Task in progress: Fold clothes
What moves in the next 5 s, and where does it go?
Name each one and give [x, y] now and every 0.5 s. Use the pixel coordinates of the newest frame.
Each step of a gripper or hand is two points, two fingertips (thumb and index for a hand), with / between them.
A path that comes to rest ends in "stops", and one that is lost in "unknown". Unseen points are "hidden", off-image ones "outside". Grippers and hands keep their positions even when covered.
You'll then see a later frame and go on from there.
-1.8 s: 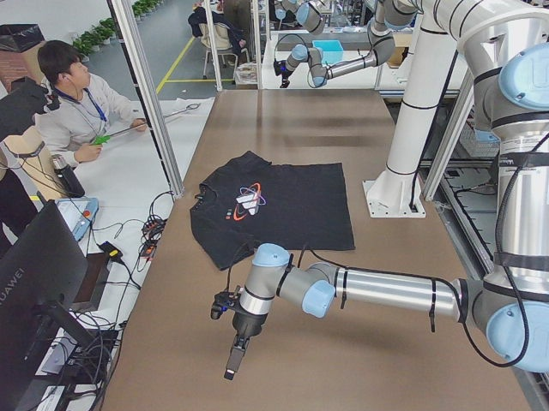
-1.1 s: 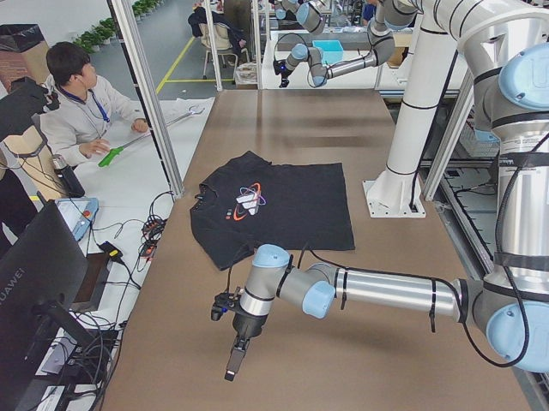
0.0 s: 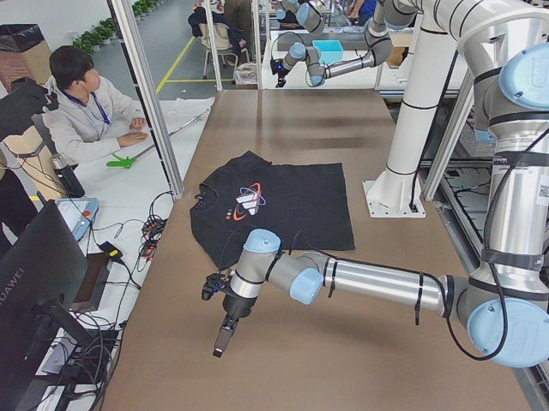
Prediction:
left gripper: [216, 356]/[219, 352] [212, 333]/[214, 329] [208, 310]/[211, 306] [207, 288]/[209, 283] [207, 269]/[209, 263] [212, 270]/[213, 265] [216, 262]/[217, 257] [218, 245]/[219, 242] [220, 229]/[221, 226] [224, 221]/[226, 218] [230, 217]/[231, 214]
right gripper: [276, 87]/[281, 87] [269, 97]/[274, 96] [262, 108]/[268, 106] [260, 124]/[265, 122] [258, 137]/[263, 135] [259, 140]/[264, 137] stops
hand on the right: [130, 126]/[136, 129] [125, 127]/[130, 131] [121, 129]/[127, 134] [120, 133]/[127, 139] [119, 135]/[127, 143] [119, 135]/[127, 144] [118, 135]/[127, 144] [118, 136]/[126, 144] [118, 136]/[125, 145] [112, 123]/[116, 128] [103, 103]/[101, 101]

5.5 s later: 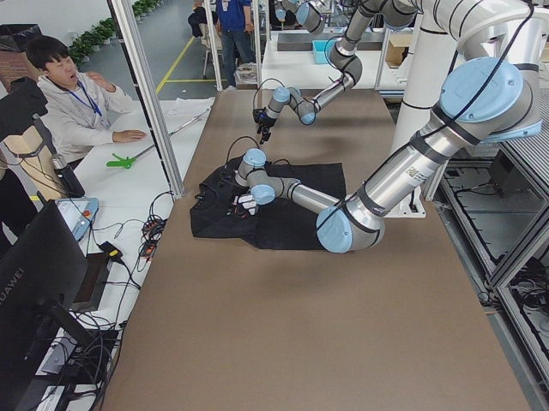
left gripper: [236, 214]/[237, 211] [236, 215]/[237, 209] [236, 215]/[237, 209] [237, 216]/[237, 209] [237, 216]/[238, 209] [237, 216]/[238, 209] [237, 216]/[237, 209] [236, 216]/[237, 209] [232, 215]/[233, 208] [223, 211]/[224, 205] [223, 211]/[224, 204]
right gripper: [260, 145]/[266, 142] [252, 149]/[256, 147] [249, 149]/[253, 148] [246, 150]/[250, 148] [244, 150]/[248, 148] [246, 151]/[250, 149] [248, 152]/[251, 150] [248, 152]/[251, 151] [244, 152]/[247, 151] [236, 151]/[239, 150] [236, 159]/[239, 158]
hand on the right: [94, 82]/[87, 74] [88, 69]/[84, 61] [88, 69]/[84, 61] [88, 69]/[85, 61] [88, 69]/[85, 61] [91, 70]/[89, 62] [93, 73]/[91, 67] [91, 76]/[87, 72] [90, 79]/[84, 75] stops

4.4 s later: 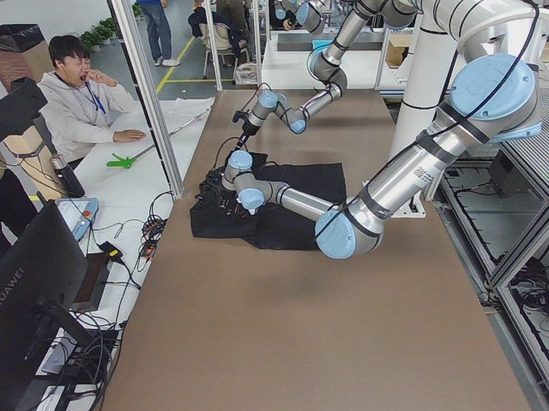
left gripper: [223, 212]/[224, 205] [223, 211]/[224, 204] [223, 211]/[224, 204] [233, 213]/[234, 206] [262, 218]/[262, 211] [290, 223]/[290, 216] [321, 235]/[321, 228] [347, 250]/[347, 243] [354, 254]/[353, 248] stops
right gripper: [236, 150]/[238, 149] [236, 157]/[239, 156] [236, 165]/[239, 164] [246, 168]/[249, 167] [272, 165]/[276, 163] [299, 161]/[302, 159] [320, 159]/[323, 158] [332, 157]/[337, 156] stops
hand on the left: [137, 131]/[146, 134] [137, 131]/[146, 134] [137, 131]/[145, 134] [137, 131]/[145, 134] [137, 131]/[145, 134] [137, 131]/[145, 134] [137, 131]/[145, 134] [137, 131]/[145, 134] [140, 132]/[148, 135] [145, 135]/[152, 139] [148, 137]/[155, 141]
hand on the right: [90, 79]/[84, 74] [90, 81]/[84, 75] [89, 84]/[84, 76] [90, 85]/[85, 77] [92, 85]/[87, 79] [95, 85]/[89, 81] [95, 85]/[89, 81] [94, 86]/[88, 81] [99, 90]/[93, 88] [106, 97]/[102, 99] [116, 103]/[114, 107]

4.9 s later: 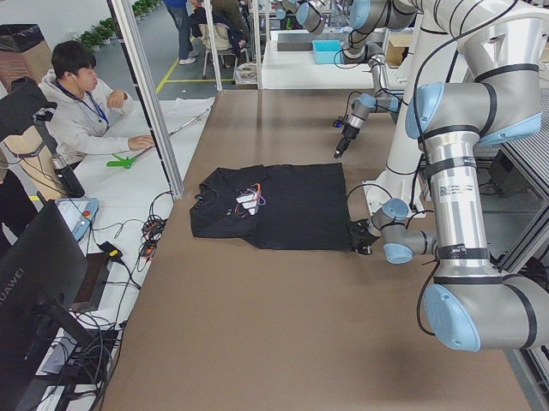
black printed T-shirt: [273, 206] [273, 206] [273, 206] [273, 206] [273, 206] [270, 204] [265, 200] [263, 197] [301, 199] [321, 202] [314, 205]
left gripper: [353, 252]/[353, 246] [353, 251]/[353, 246] [353, 249]/[353, 246] [352, 248]/[352, 245] [352, 242]/[352, 239] [347, 230]/[347, 227] [338, 209]/[338, 206] [332, 190]/[332, 186] [367, 186]/[367, 182] [377, 186]/[376, 183] [347, 194]/[346, 190]
right gripper: [335, 158]/[339, 158] [336, 160]/[340, 159] [338, 162]/[341, 161] [339, 163]/[341, 162] [338, 162]/[340, 161] [334, 156]/[337, 155] [328, 144]/[331, 143] [325, 132]/[327, 132] [354, 128]/[356, 128] [363, 127]/[366, 127] [342, 130]/[345, 130]
hand on the right: [112, 103]/[108, 107] [136, 103]/[137, 107] [160, 103]/[166, 108] [181, 104]/[190, 108] stops

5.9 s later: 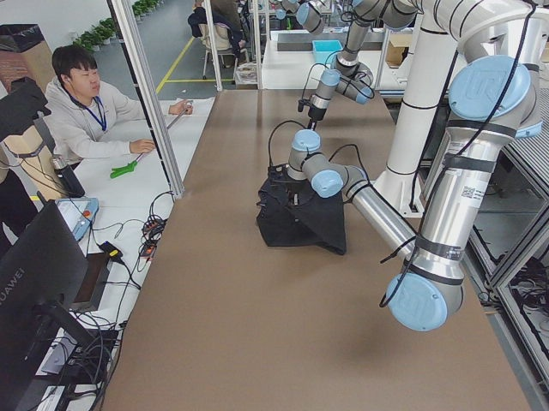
left gripper: [296, 206]/[296, 203] [281, 222]/[281, 219] [266, 238]/[266, 235] [265, 239]/[265, 234] [266, 237]/[267, 231] [275, 239]/[276, 232] [292, 247]/[293, 240] [310, 254]/[310, 248] [321, 259]/[321, 253] stops
right gripper: [307, 137]/[310, 137] [299, 147]/[302, 147] [291, 158]/[294, 157] [290, 160]/[292, 159] stops

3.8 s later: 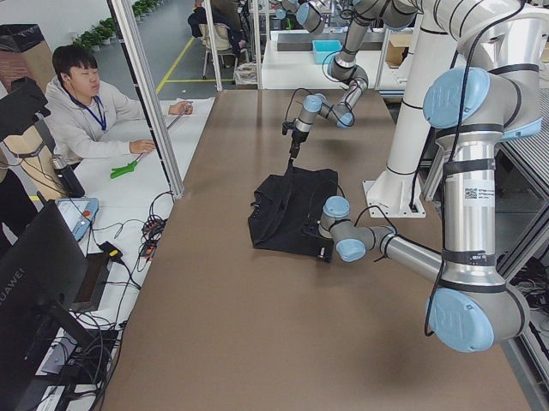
black printed T-shirt: [294, 214] [294, 214] [294, 213] [294, 212] [286, 210] [276, 208] [267, 206] stops
left gripper: [321, 259]/[321, 253] [321, 259]/[321, 253] [322, 258]/[322, 253] [322, 257]/[322, 253] [291, 249]/[291, 245] [256, 240]/[256, 236] [220, 231]/[221, 227] [208, 225]/[209, 222] [205, 228]/[207, 224] [204, 232]/[205, 227] [204, 233]/[205, 228]
right gripper: [289, 163]/[292, 161] [289, 163]/[292, 161] [289, 163]/[292, 161] [289, 163]/[292, 161] [289, 163]/[292, 161] [289, 163]/[292, 161] [289, 163]/[292, 161] [289, 163]/[292, 161] [289, 167]/[292, 165] [288, 172]/[293, 170] [293, 174]/[297, 175]

